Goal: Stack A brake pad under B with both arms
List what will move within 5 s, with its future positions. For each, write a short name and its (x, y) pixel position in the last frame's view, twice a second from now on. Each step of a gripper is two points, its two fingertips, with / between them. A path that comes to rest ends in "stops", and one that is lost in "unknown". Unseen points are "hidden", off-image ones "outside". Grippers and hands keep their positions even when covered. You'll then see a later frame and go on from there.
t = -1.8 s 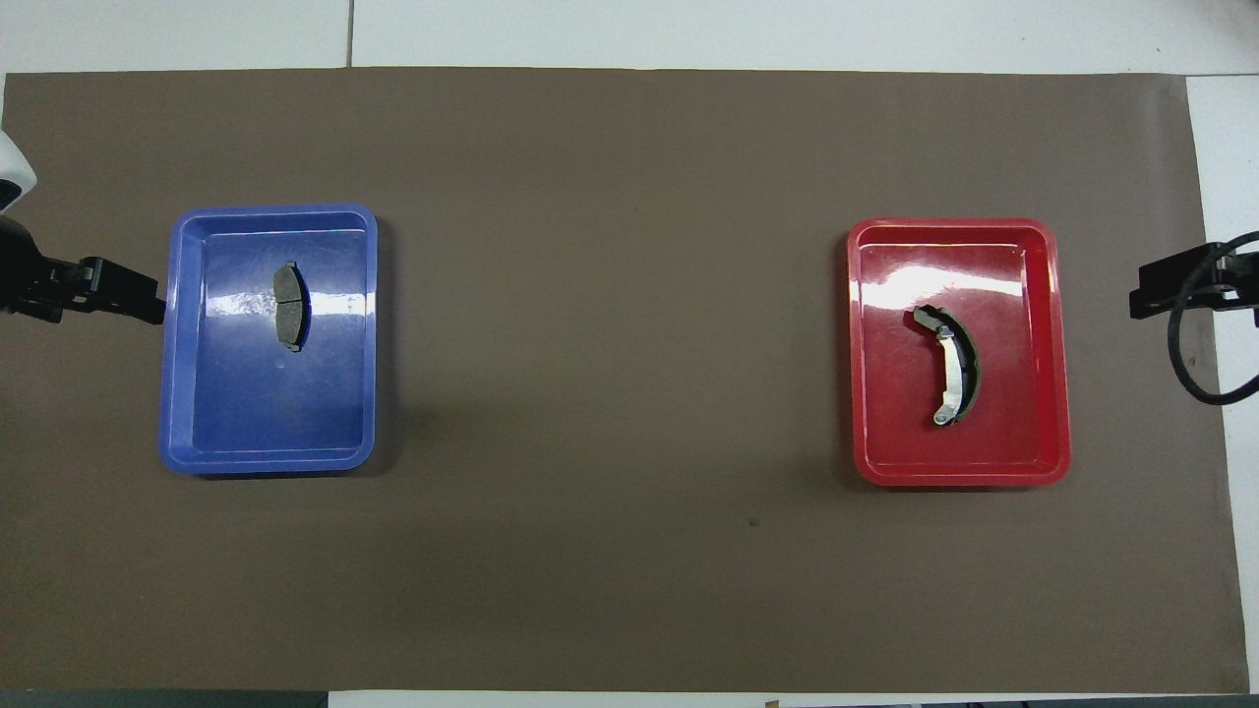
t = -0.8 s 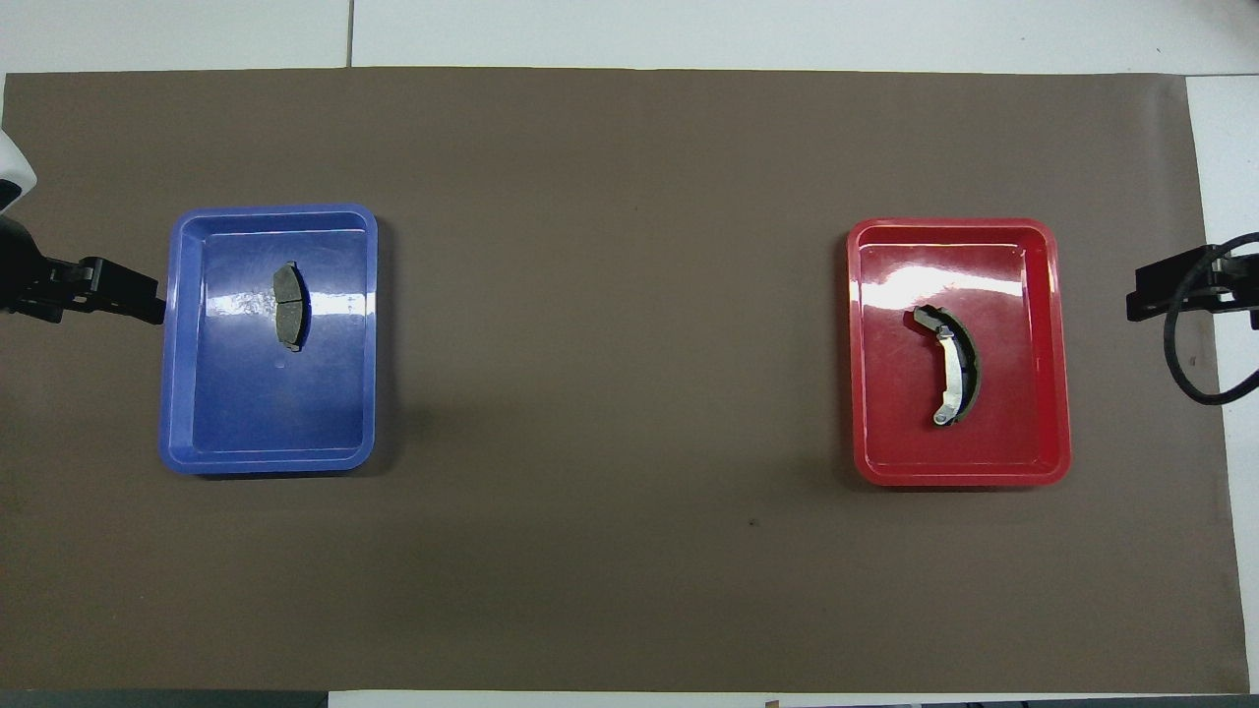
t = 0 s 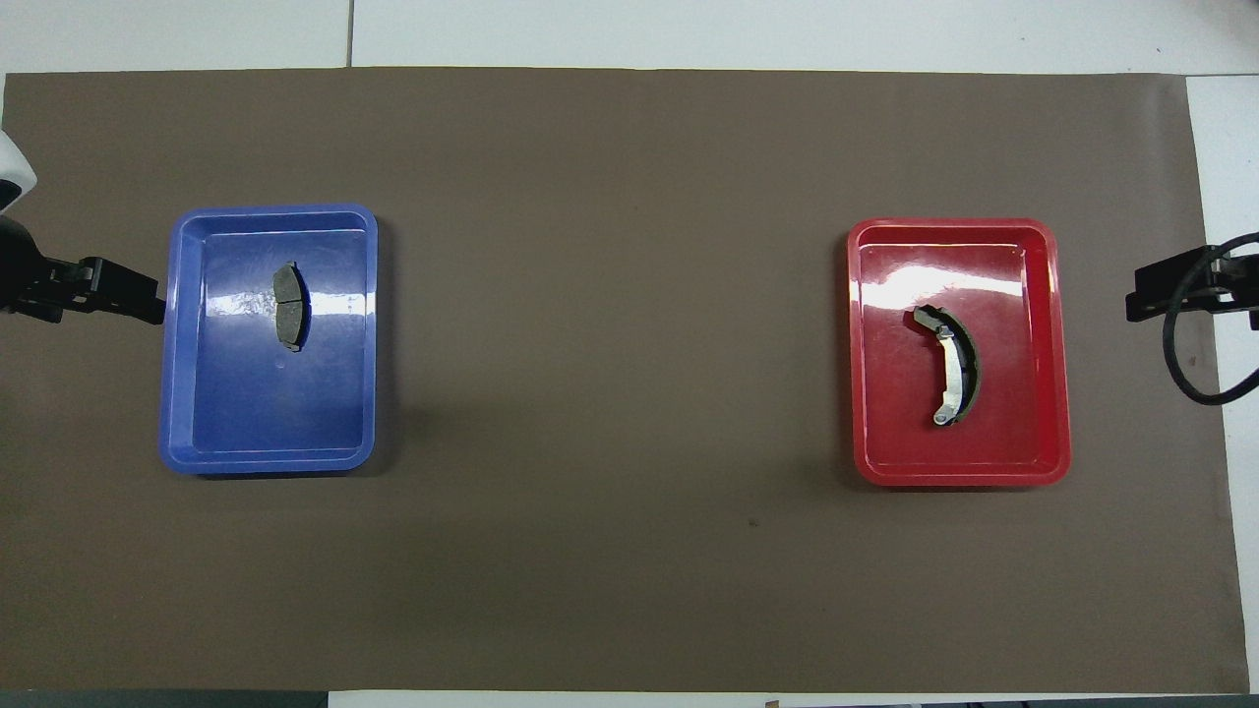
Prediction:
dark flat brake pad: (291, 307) (291, 307) (291, 307) (291, 307) (291, 307) (291, 307) (291, 307) (291, 307) (291, 307) (367, 310) (477, 314)
robot's left gripper: (146, 308)/(49, 308) (146, 308)/(49, 308) (146, 308)/(49, 308) (152, 297)/(55, 296) (229, 296)/(147, 295) (302, 281)/(233, 277) (319, 298)/(255, 294) (316, 304)/(264, 301) (303, 302)/(274, 300) (302, 280)/(272, 277) (452, 284)/(422, 282)
robot's right gripper: (1256, 315)/(1139, 307) (1256, 315)/(1139, 307) (1256, 315)/(1139, 307) (1256, 315)/(1139, 307) (1256, 310)/(1139, 302) (1256, 310)/(1138, 302) (1255, 310)/(1138, 302) (1255, 310)/(1138, 302) (1255, 310)/(1138, 302) (1256, 311)/(1139, 303) (1186, 304)/(1083, 297)

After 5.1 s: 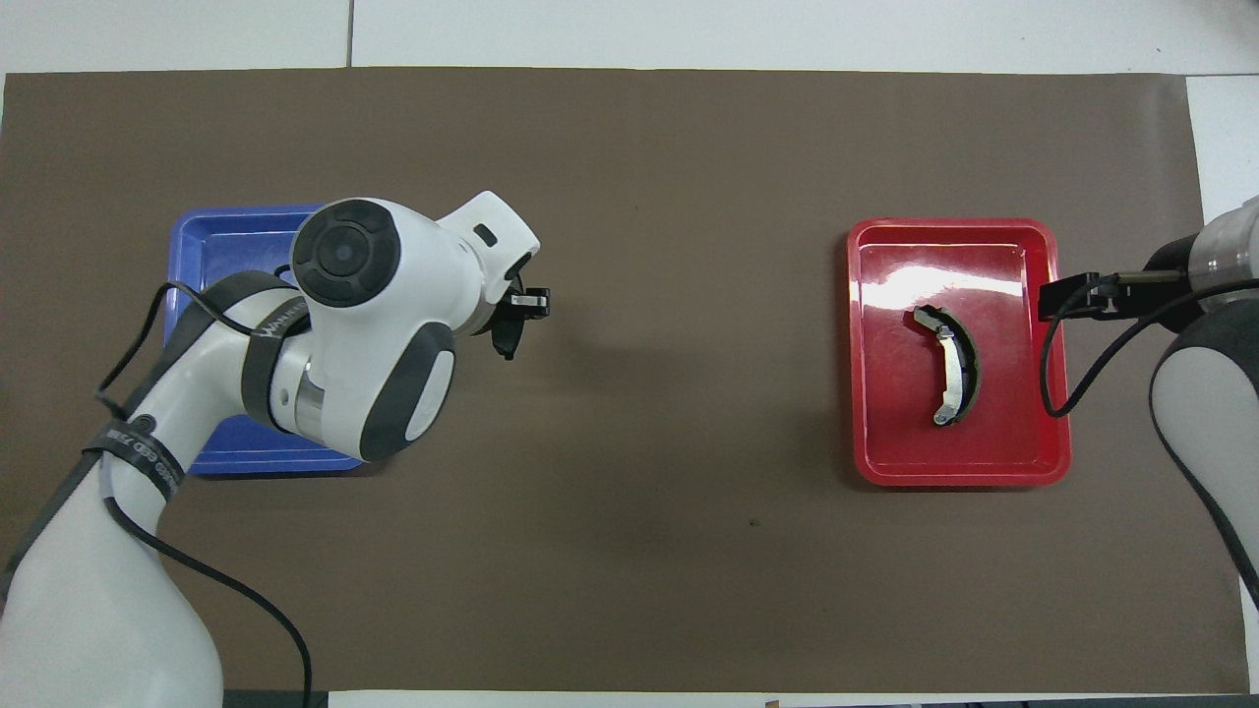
dark flat brake pad: (508, 315) (588, 338) (613, 349) stops
curved metal brake shoe: (950, 364) (950, 364) (950, 364) (947, 364) (934, 356) (869, 334) (724, 320) (652, 334) (624, 346) stops
robot's left gripper: (518, 302)/(488, 301) (598, 327)/(569, 330) (631, 333)/(580, 340) (518, 286)/(446, 291) (275, 269)/(195, 258) (156, 295)/(64, 279) (144, 316)/(51, 300) (142, 303)/(47, 293) (123, 287)/(20, 283) stops
robot's right gripper: (1149, 311)/(1053, 307) (1030, 322)/(956, 325) (990, 338)/(923, 345) (979, 345)/(918, 352) (961, 349)/(932, 352) (891, 309)/(860, 311) (731, 305)/(699, 304) (669, 324)/(639, 324) (651, 335)/(621, 335) stops

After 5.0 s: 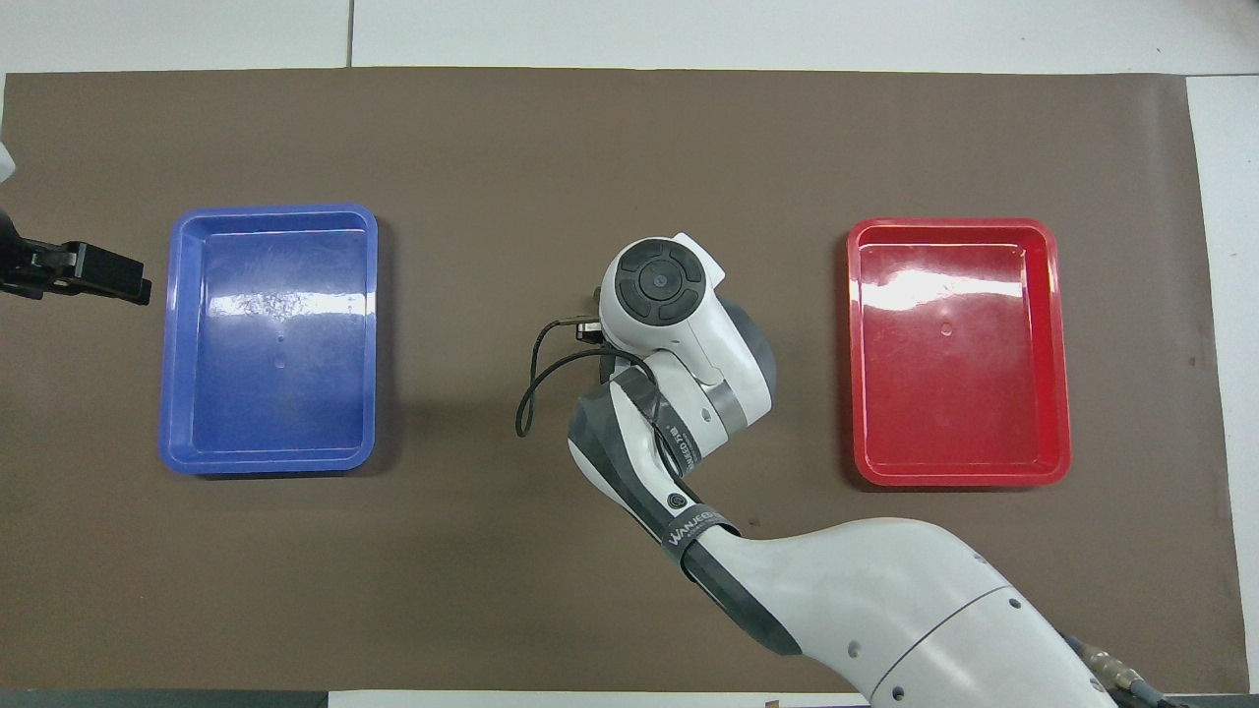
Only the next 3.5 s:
robot's right gripper: (649, 335)/(620, 335) (667, 332)/(601, 333) (736, 286)/(662, 279) (957, 257)/(872, 243) (1142, 266)/(1044, 249) outside/(1177, 288) outside/(1157, 305) outside/(1154, 305)

